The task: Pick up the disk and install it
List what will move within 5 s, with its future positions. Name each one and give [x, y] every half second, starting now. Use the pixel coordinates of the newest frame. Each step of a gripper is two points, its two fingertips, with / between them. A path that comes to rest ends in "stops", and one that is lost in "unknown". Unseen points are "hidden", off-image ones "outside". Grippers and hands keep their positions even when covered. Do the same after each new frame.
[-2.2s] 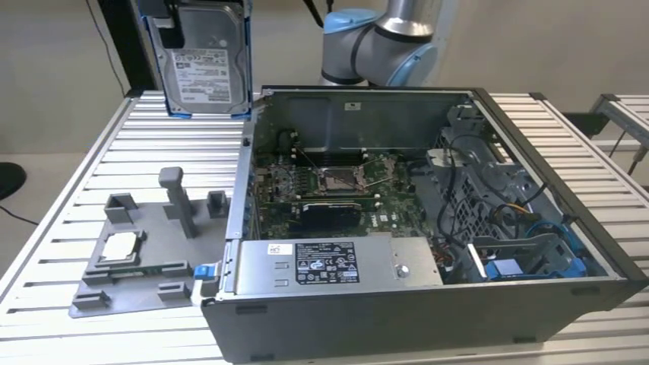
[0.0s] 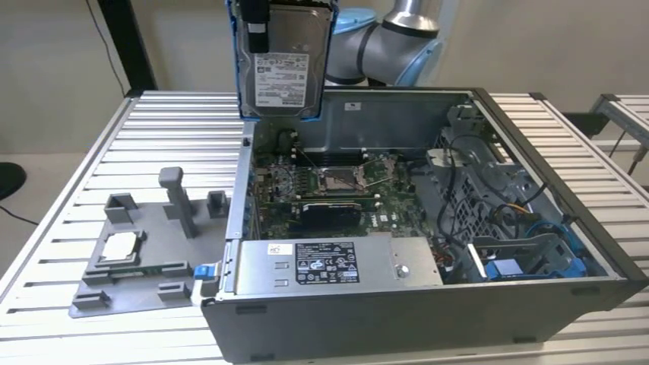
hard disk in blue caddy: [283, 58] [301, 59] [318, 61] [336, 62] [353, 64] [370, 67] [385, 72] [400, 77] [413, 83] [427, 88] [440, 92]
gripper: [260, 45]/[260, 45] [279, 46]/[279, 46] [297, 48]/[297, 48] [315, 50]/[315, 50] [331, 52]/[331, 52] [347, 56]/[347, 56] [362, 60]/[362, 60] [374, 64]/[374, 64] [387, 69]/[387, 69] [400, 74]/[400, 74] [414, 79]/[414, 79]

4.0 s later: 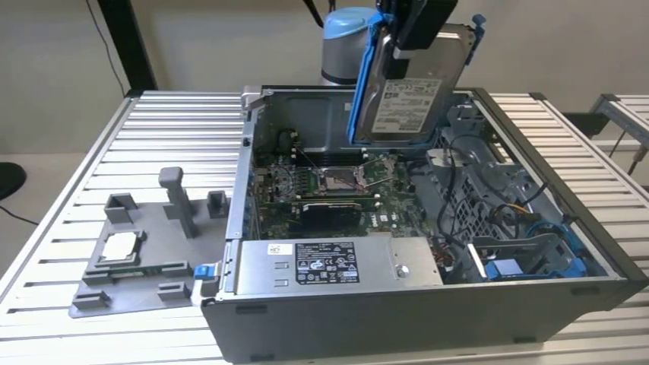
hard disk in blue caddy: [413, 83] [427, 88] [440, 92] [454, 98] [468, 103] [477, 109] [486, 114] [495, 119] [503, 125] [510, 129] [511, 132]
gripper: [387, 69]/[387, 69] [400, 74]/[400, 74] [414, 79]/[414, 79] [429, 85]/[429, 85] [444, 91]/[444, 91] [456, 98]/[456, 98] [466, 103]/[466, 103] [473, 109]/[473, 109] [481, 114]/[481, 114] [487, 119]/[487, 119] [489, 123]/[489, 123]

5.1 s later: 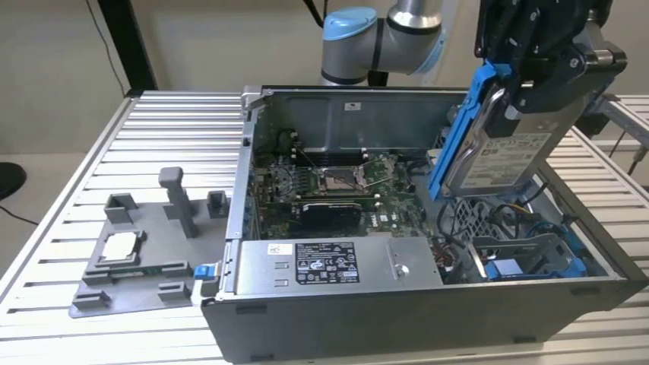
hard disk in blue caddy: [511, 133] [519, 134] [530, 136] [543, 139] [555, 142] [561, 149] [568, 156] [574, 163] [576, 168] [574, 172] [572, 176]
gripper: [489, 123]/[489, 123] [493, 125]/[493, 125] [506, 126]/[506, 126] [519, 128]/[519, 128] [532, 132]/[532, 132] [543, 139]/[543, 139] [553, 146]/[553, 146] [563, 154]/[563, 154] [566, 156]/[566, 156] [566, 157]/[566, 157] [561, 164]/[561, 164]

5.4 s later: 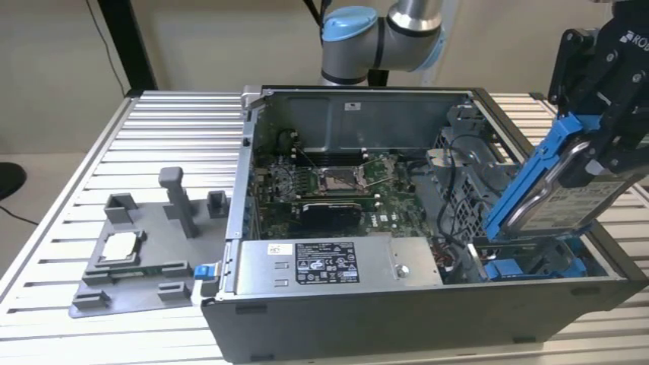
hard disk in blue caddy: [571, 179] [568, 187] [564, 193] [562, 198] [559, 202] [556, 206] [554, 209] [551, 213] [547, 218] stops
gripper: [559, 170]/[559, 170] [558, 178]/[558, 178] [555, 183]/[555, 183] [552, 186]/[552, 186] [551, 190]/[551, 190] [551, 195]/[551, 195] [548, 199]/[548, 199] [545, 202]/[545, 202] [541, 207]/[541, 207] [537, 212]/[537, 212] [536, 213]/[536, 213]

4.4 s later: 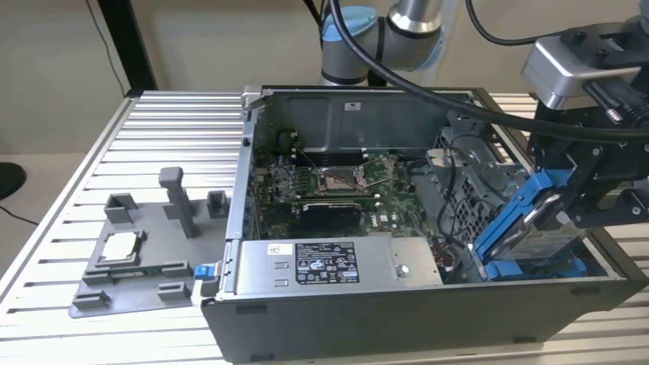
hard disk in blue caddy: [544, 221] [544, 222] [542, 224] [537, 233] [527, 244] [527, 244] [527, 244] [516, 260] [504, 275] stops
gripper: [537, 212]/[537, 212] [536, 213]/[536, 213] [536, 213]/[536, 213] [536, 213]/[536, 213] [536, 213]/[536, 213] [536, 213]/[536, 213] [536, 213]/[536, 213] [522, 172]/[567, 244] stops

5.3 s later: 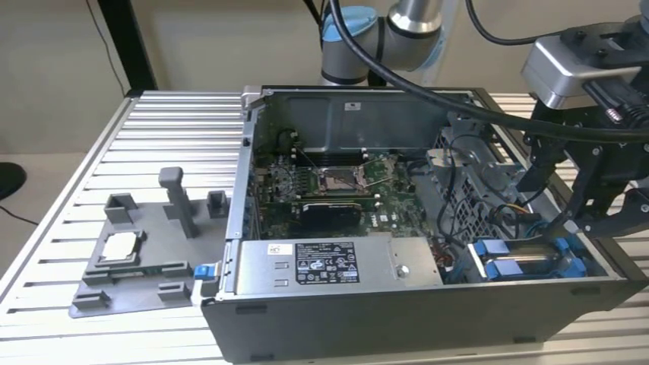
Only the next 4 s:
gripper: [523, 171]/[568, 243] [525, 172]/[568, 244] [530, 175]/[572, 246] [532, 175]/[571, 246] [533, 177]/[569, 247] [533, 179]/[567, 248] [528, 179]/[561, 247] [532, 179]/[565, 246] [534, 179]/[566, 244]

